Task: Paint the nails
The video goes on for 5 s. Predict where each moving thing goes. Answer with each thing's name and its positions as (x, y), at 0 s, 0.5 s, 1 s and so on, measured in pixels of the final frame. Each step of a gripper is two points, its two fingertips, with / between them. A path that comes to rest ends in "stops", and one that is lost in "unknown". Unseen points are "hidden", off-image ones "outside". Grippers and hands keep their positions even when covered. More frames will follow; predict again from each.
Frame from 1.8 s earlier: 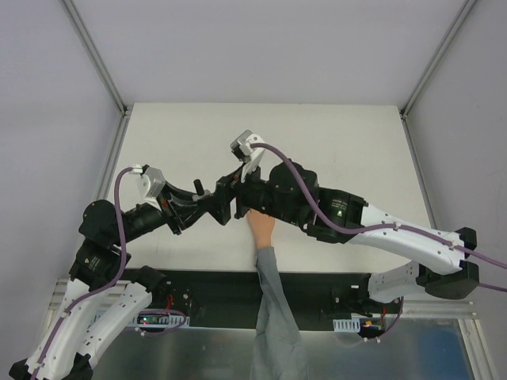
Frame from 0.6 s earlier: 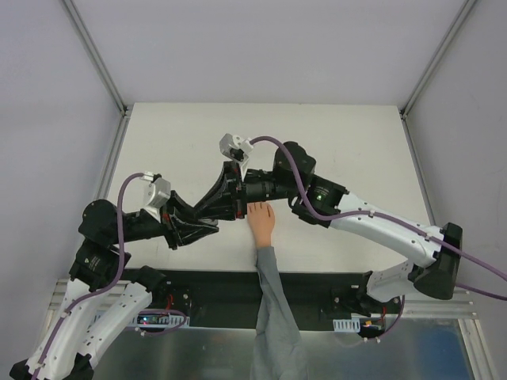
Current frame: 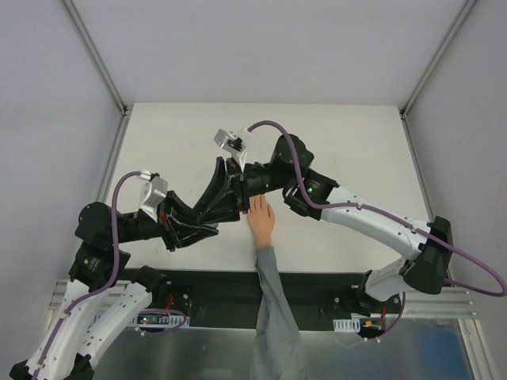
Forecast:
clear nail polish bottle: (209, 226) (204, 214) (203, 211) stops
black brush cap: hidden (200, 197) (204, 200) (204, 200) hidden hidden (206, 200) (208, 198) (209, 197) (211, 197) (214, 196)
robot's left gripper: (218, 224)/(218, 229) (214, 211)/(215, 216) stops
robot's right gripper: (196, 220)/(193, 210) (201, 204)/(214, 183) (193, 190)/(204, 179) (196, 192)/(199, 188) (195, 202)/(211, 184) (198, 200)/(207, 190) (200, 198)/(203, 195) (205, 194)/(208, 190) (205, 194)/(208, 190) (206, 195)/(210, 191) (212, 194)/(215, 190)

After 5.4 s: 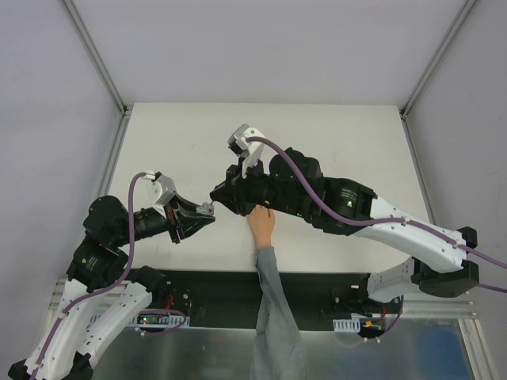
clear nail polish bottle: (205, 210) (199, 186) (194, 159) (192, 142) (199, 131) stops
black brush cap: (215, 195) (238, 181) (251, 174) (248, 177) (252, 180) (252, 183) stops
robot's left gripper: (213, 210)/(215, 215) (198, 188)/(201, 192) (197, 156)/(202, 157) (194, 138)/(199, 139) (203, 135)/(208, 136) stops
robot's right gripper: (212, 192)/(215, 189) (246, 171)/(250, 169) (251, 176)/(254, 175) (246, 171)/(250, 170) (251, 180)/(255, 180) stops

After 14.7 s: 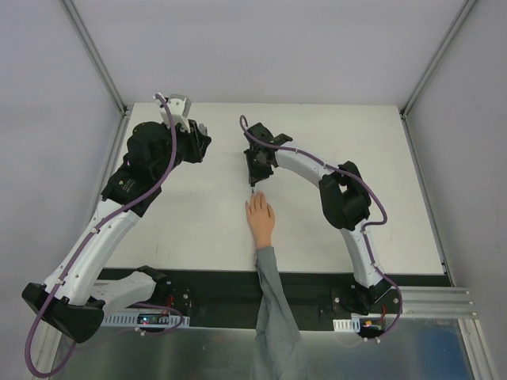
clear nail polish bottle: (202, 131) (202, 131) (202, 131) (202, 131) (201, 131) (200, 138) (209, 183) (224, 201) (224, 208) stops
black brush cap: (252, 182) (253, 184) (252, 185) (253, 186) (255, 186) (246, 160) (263, 175) (254, 192) (238, 190) (230, 192) (226, 194)
robot's left gripper: (205, 135)/(210, 136) (205, 135)/(210, 136) (205, 135)/(210, 136) (205, 135)/(210, 136) (205, 135)/(210, 136) (200, 135)/(205, 136) (214, 189)/(218, 191) (231, 203)/(233, 207) (231, 210)/(232, 215) stops
robot's right gripper: (252, 182)/(255, 181) (252, 184)/(256, 183) (251, 185)/(255, 184) (250, 186)/(253, 185) (255, 186)/(258, 186) (242, 154)/(245, 154) (265, 173)/(268, 172) (253, 188)/(257, 186) (236, 183)/(240, 181) (226, 189)/(229, 186) (222, 189)/(226, 187)

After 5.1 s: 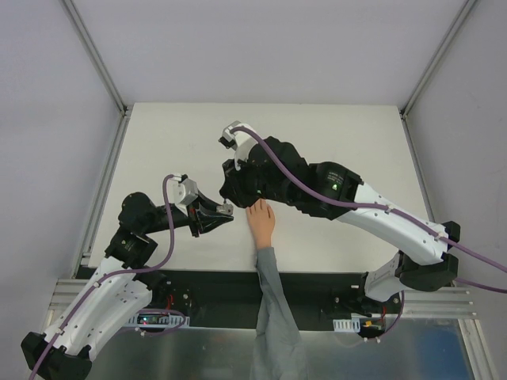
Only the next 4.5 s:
clear nail polish bottle: (225, 210) (225, 210) (224, 211) (224, 211) (224, 212) (223, 214) (221, 215) (221, 214) (224, 217) (224, 226)
black brush cap: (226, 194) (226, 196) (224, 199) (224, 200) (224, 202) (225, 204) (223, 205) (223, 205) (225, 208) (227, 218)
robot's left gripper: (232, 210)/(233, 215) (232, 211)/(233, 215) (232, 211)/(233, 216) (232, 211)/(233, 216) (232, 213)/(233, 218) (232, 212)/(233, 217) (230, 214)/(232, 218) (230, 211)/(231, 216) (233, 218)/(234, 223) (234, 228)/(234, 234)
robot's right gripper: (222, 190)/(226, 187) (222, 193)/(226, 190) (221, 195)/(224, 193) (219, 196)/(222, 193) (222, 199)/(226, 196) (221, 203)/(225, 200) (220, 203)/(223, 201) (218, 207)/(227, 202) (233, 222)/(249, 196) (230, 228)/(230, 208)

